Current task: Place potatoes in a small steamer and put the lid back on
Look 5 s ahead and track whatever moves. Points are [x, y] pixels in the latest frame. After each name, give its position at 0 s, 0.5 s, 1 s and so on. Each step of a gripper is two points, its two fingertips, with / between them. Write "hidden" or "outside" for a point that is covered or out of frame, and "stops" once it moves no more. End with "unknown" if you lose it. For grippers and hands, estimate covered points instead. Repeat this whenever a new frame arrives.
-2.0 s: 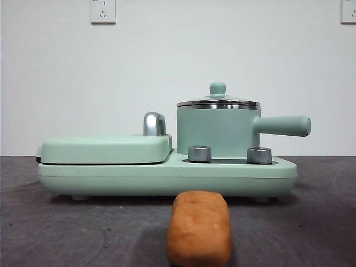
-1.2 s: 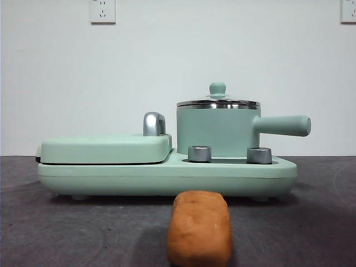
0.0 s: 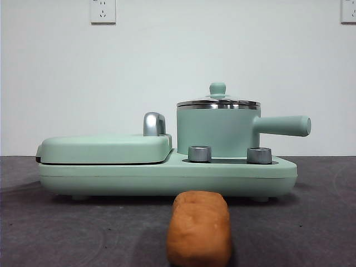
glass lid with green knob: [218, 98] [218, 98] [218, 98] [218, 98] [218, 98] [218, 98] [218, 98] [218, 98] [218, 98] [219, 97] [211, 70]
left gripper: outside outside outside outside [192, 34]/[235, 12] [204, 79]/[243, 69] [206, 91]/[244, 85] [208, 94]/[240, 89] [209, 94]/[232, 93] [211, 91]/[230, 90] [204, 62]/[221, 59]

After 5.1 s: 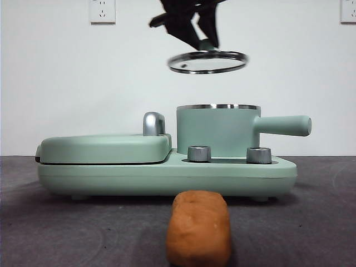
glass lid with green knob: [207, 60] [163, 50] [124, 49] [111, 50] [110, 50] [109, 50] [109, 51] [108, 51] [109, 52] [119, 51] [141, 49]
orange-brown potato: [199, 230] [199, 230] [199, 230] [199, 230] [197, 199] [205, 110] [215, 76] hidden hidden hidden hidden
left gripper: [200, 50]/[217, 47] [156, 40]/[173, 39] [117, 39]/[134, 39] [104, 41]/[121, 41] [103, 41]/[120, 41] [103, 41]/[120, 41] [102, 41]/[119, 42] [102, 42]/[119, 42] [102, 42]/[119, 43] [113, 41]/[130, 42] [134, 37]/[151, 38]
right gripper: outside [262, 63]/[316, 84] [162, 139]/[237, 155] [146, 233]/[230, 233] [166, 206]/[223, 198] [183, 112]/[224, 111] [199, 78]/[228, 80] [205, 102]/[234, 103] [203, 104]/[242, 108] outside outside

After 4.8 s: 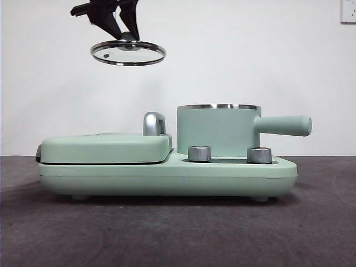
glass lid with green knob: [128, 51] [164, 45] [194, 40] [221, 74] [220, 95] [219, 97] stops
left gripper: [121, 40]/[139, 41] [155, 32]/[174, 33] [185, 26]/[204, 26] [211, 63]/[231, 62] [213, 87]/[231, 87] [211, 92]/[229, 92] [211, 93]/[229, 92] [204, 83]/[231, 78] [192, 62]/[235, 51] outside outside

